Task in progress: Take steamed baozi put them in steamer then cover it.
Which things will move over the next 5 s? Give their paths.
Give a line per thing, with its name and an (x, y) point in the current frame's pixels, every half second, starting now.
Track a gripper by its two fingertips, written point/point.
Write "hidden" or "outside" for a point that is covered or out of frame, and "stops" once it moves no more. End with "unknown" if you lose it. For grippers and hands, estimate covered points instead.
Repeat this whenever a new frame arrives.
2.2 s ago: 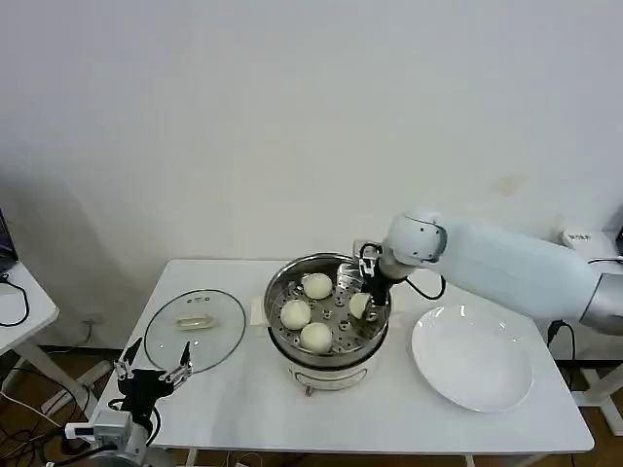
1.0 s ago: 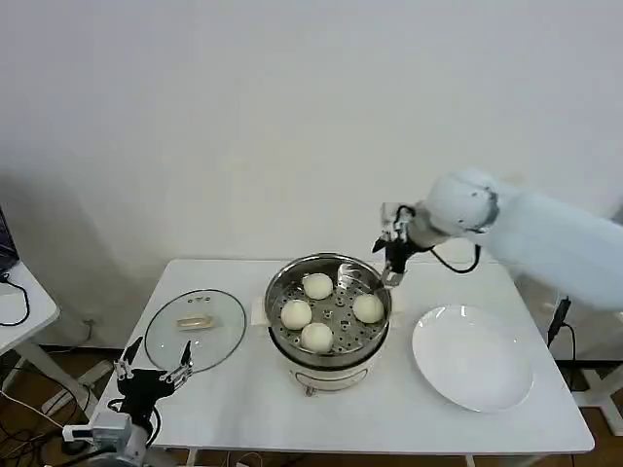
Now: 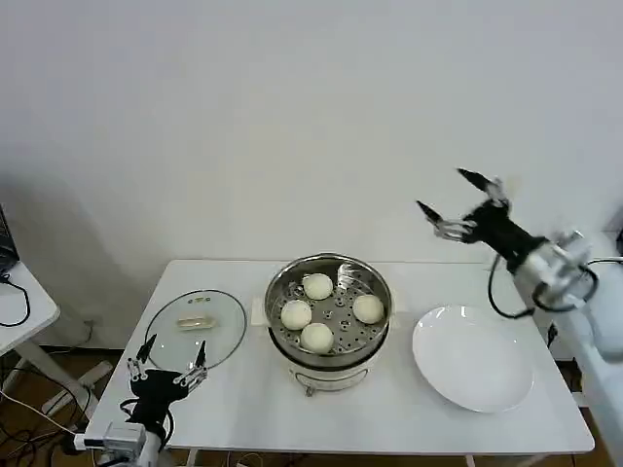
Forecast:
robot's left gripper: (160, 329)/(203, 335) (155, 326)/(198, 331) (151, 331)/(189, 342) (170, 318)/(194, 338) (177, 311)/(191, 332) (183, 306)/(193, 328) (184, 300)/(193, 321) (187, 290)/(196, 311) (192, 290)/(198, 302) (200, 301)/(200, 301) (199, 301)/(199, 301)
robot's right gripper: (426, 193)/(463, 167) (468, 281)/(505, 275) (474, 318)/(510, 317) (461, 325)/(496, 324) (455, 326)/(491, 325) (457, 326)/(493, 326) (464, 327)/(501, 328) (472, 331)/(510, 332) (477, 333)/(515, 335) (481, 334)/(519, 336) (483, 333)/(521, 336)

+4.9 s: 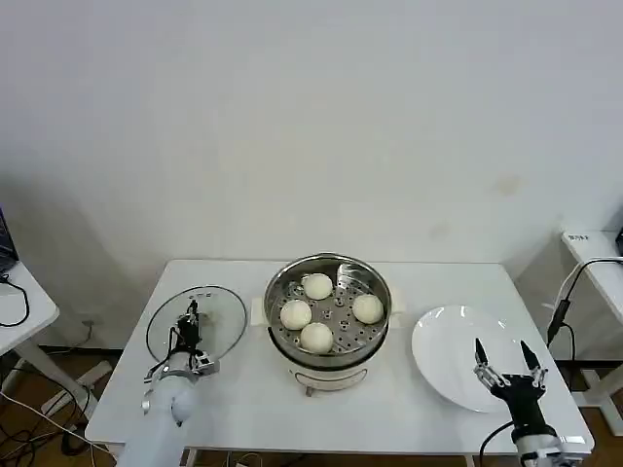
glass lid with cream handle: (197, 327) (185, 327) (169, 314) (181, 289) (236, 280) (291, 271) (309, 281) (321, 289) (323, 295) (326, 300) (327, 304)
robot's left gripper: (201, 302)/(201, 302) (190, 302)/(190, 302) (169, 292)/(169, 292) (177, 250)/(177, 250) (251, 244)/(251, 244) (295, 237)/(295, 237) (319, 247)/(319, 247) (332, 258)/(332, 258) (335, 264)/(335, 264) (333, 268)/(333, 268) (336, 273)/(336, 273)
robot's right gripper: (482, 333)/(521, 336) (481, 328)/(519, 331) (489, 319)/(527, 323) (497, 318)/(536, 324) (492, 321)/(532, 329) (482, 322)/(522, 329) (477, 322)/(515, 330) (475, 322)/(513, 329) (478, 323)/(517, 330) stops

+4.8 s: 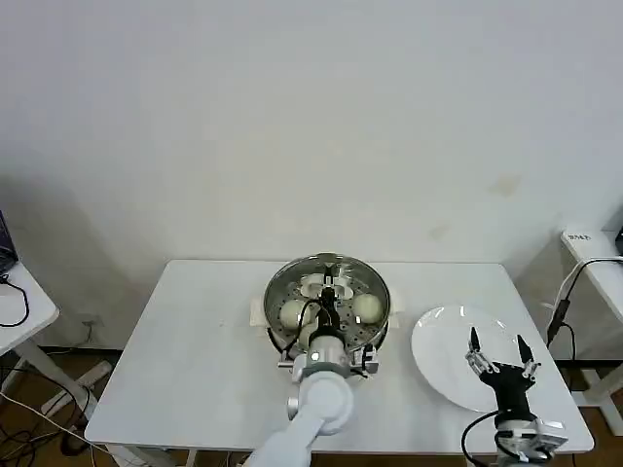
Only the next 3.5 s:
robot's left gripper: (335, 272)/(335, 272) (335, 261)/(335, 285) (333, 256)/(337, 282) (329, 257)/(335, 283) (313, 263)/(323, 290) (244, 271)/(276, 296) (203, 322)/(241, 338) (190, 348)/(229, 359)
robot's right gripper: (479, 323)/(518, 330) (476, 325)/(516, 331) (472, 326)/(511, 332) (474, 327)/(512, 334) (477, 331)/(516, 336) (456, 328)/(493, 329) (450, 346)/(486, 344) (442, 360)/(477, 358)

